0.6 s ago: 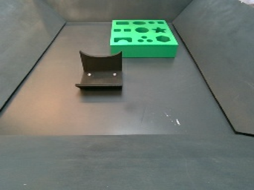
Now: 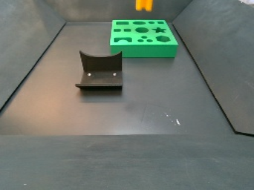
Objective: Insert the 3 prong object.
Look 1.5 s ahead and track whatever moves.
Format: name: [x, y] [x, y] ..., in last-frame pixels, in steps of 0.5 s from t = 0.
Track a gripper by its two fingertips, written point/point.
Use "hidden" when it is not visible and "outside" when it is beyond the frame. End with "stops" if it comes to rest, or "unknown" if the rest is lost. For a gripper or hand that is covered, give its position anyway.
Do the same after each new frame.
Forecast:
orange three-prong peg: [144, 4] [148, 9] [149, 15] [148, 21]
robot gripper: outside [139, 4]/[157, 2] [138, 12]/[156, 9] [137, 20]/[155, 18]

